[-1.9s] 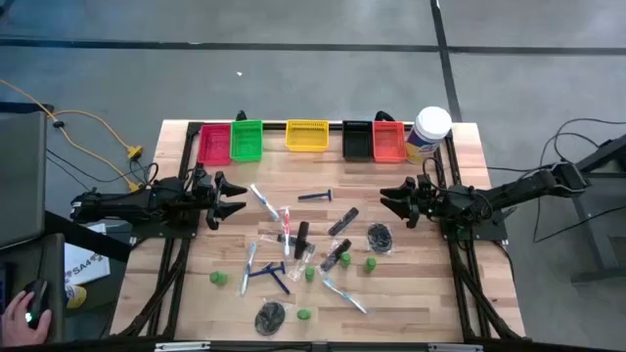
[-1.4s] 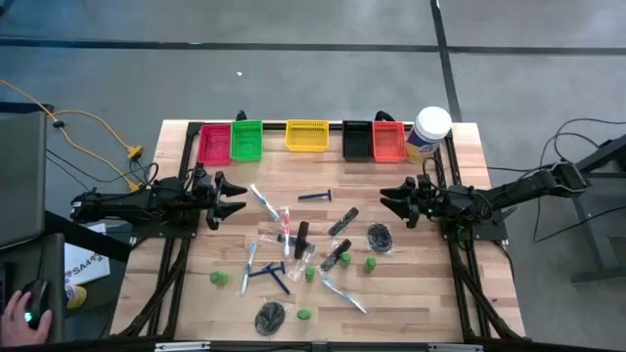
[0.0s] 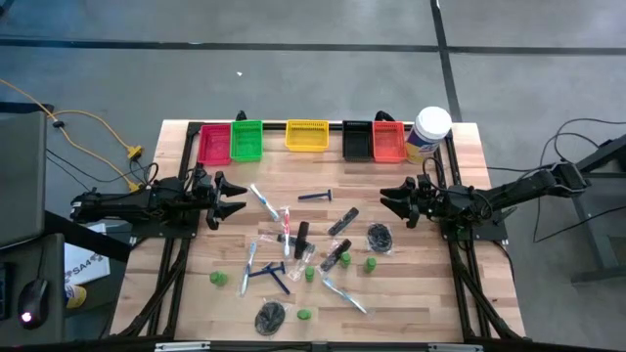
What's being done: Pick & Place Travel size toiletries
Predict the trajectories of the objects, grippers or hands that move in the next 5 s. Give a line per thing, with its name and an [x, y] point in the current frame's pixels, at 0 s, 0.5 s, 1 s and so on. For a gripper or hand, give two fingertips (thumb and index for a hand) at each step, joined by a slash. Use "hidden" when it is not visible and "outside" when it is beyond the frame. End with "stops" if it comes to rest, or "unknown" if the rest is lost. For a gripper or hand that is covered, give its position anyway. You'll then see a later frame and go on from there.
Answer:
robot's right gripper: [378, 199]/[378, 192] [377, 200]/[378, 190] [378, 204]/[377, 195] [376, 210]/[376, 200] [384, 205]/[386, 204] [382, 219]/[387, 220] [379, 237]/[391, 236] [370, 262]/[383, 260] [367, 260]/[382, 260] stops

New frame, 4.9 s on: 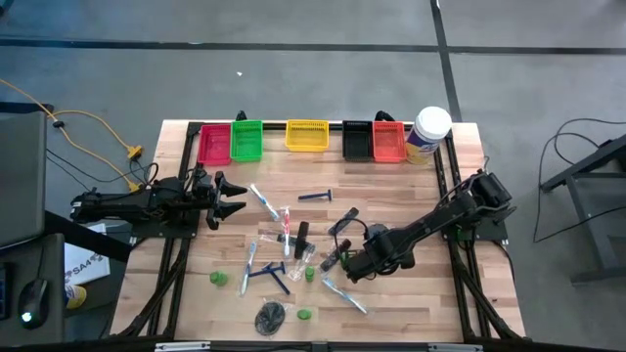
small green bottle: hidden hidden hidden [375, 173] [376, 151] [375, 133] [379, 131] [385, 132] stops
robot's right gripper: [371, 261]/[379, 261] [374, 263]/[380, 262] [388, 238]/[393, 238] [384, 190]/[389, 188] [384, 140]/[388, 139] [380, 125]/[384, 122] [385, 129]/[387, 124] [384, 127]/[385, 122] [381, 126]/[382, 121] [382, 130]/[383, 125] [381, 131]/[382, 126]

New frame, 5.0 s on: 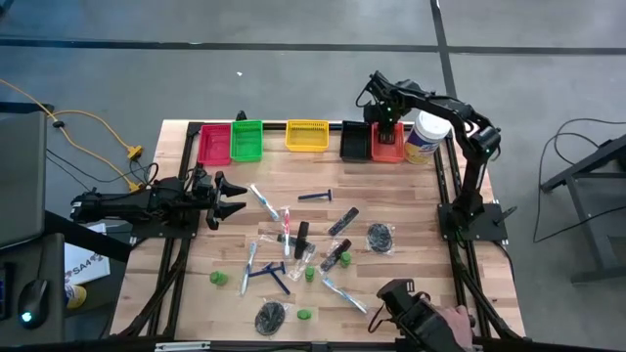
hand on the right: [423, 319]/[428, 302] [416, 315]/[422, 297] [414, 323]/[422, 304] [417, 338]/[427, 320] outside outside outside outside outside outside outside
robot's right gripper: [381, 131]/[382, 126] [376, 133]/[376, 125] [375, 128]/[377, 117] [374, 138]/[378, 125] [363, 195]/[371, 187] [349, 227]/[360, 219] [328, 255]/[338, 249] [319, 252]/[326, 248] [324, 249]/[332, 244] [345, 243]/[354, 237] [341, 252]/[353, 246]

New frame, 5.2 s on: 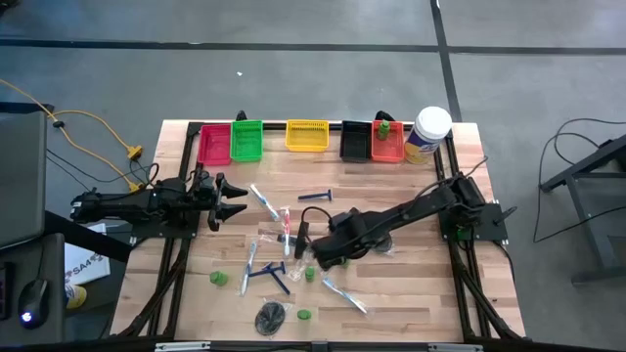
small green bottle: [345, 259] hidden hidden hidden hidden [373, 158] [382, 141] [382, 139] [381, 142] [386, 140] [391, 138]
robot's right gripper: [339, 252]/[355, 245] [339, 258]/[354, 251] [344, 259]/[352, 255] [353, 255]/[359, 252] [366, 213]/[371, 209] [385, 151]/[389, 147] [391, 125]/[395, 122] [386, 135]/[389, 130] [389, 137]/[392, 133] [395, 134]/[398, 130] [395, 132]/[397, 128]

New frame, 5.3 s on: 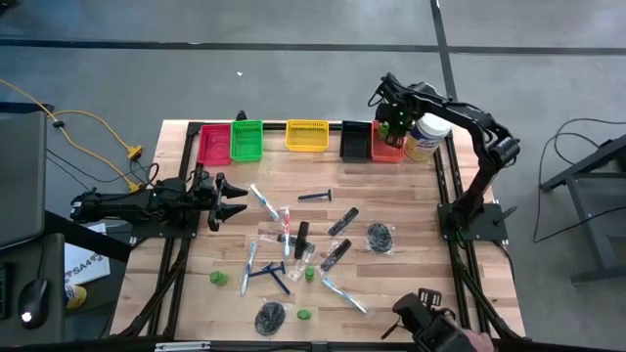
hand on the right: [440, 332]/[450, 318] [433, 324]/[442, 309] [430, 321]/[438, 306] [431, 321]/[439, 306] [433, 322]/[442, 306] [435, 322]/[445, 305] [436, 323]/[447, 305] outside outside outside outside
robot's left gripper: [249, 195]/[248, 207] [249, 195]/[248, 207] [249, 195]/[248, 207] [249, 195]/[248, 207] [249, 195]/[248, 207] [249, 195]/[248, 207] [249, 195]/[248, 207] [249, 195]/[248, 207] [249, 194]/[248, 207] [249, 194]/[248, 207] [245, 187]/[240, 197]
robot's right gripper: [396, 132]/[398, 127] [393, 132]/[393, 127] [390, 133]/[391, 128] [391, 133]/[392, 128] [393, 134]/[393, 129] [392, 136]/[394, 127] [395, 130]/[398, 121] [390, 132]/[395, 122] [380, 145]/[386, 135] [389, 147]/[393, 136] [391, 146]/[397, 136]

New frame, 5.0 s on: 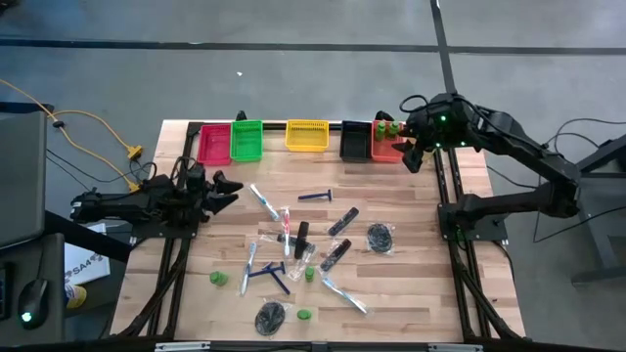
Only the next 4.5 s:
robot's left gripper: [245, 187]/[240, 197] [240, 188]/[238, 191] [216, 201]/[224, 203] [216, 227]/[228, 230] [209, 252]/[223, 256] [209, 268]/[222, 275] [212, 272]/[224, 281] [208, 275]/[220, 284] [211, 279]/[223, 287] [217, 282]/[221, 285]

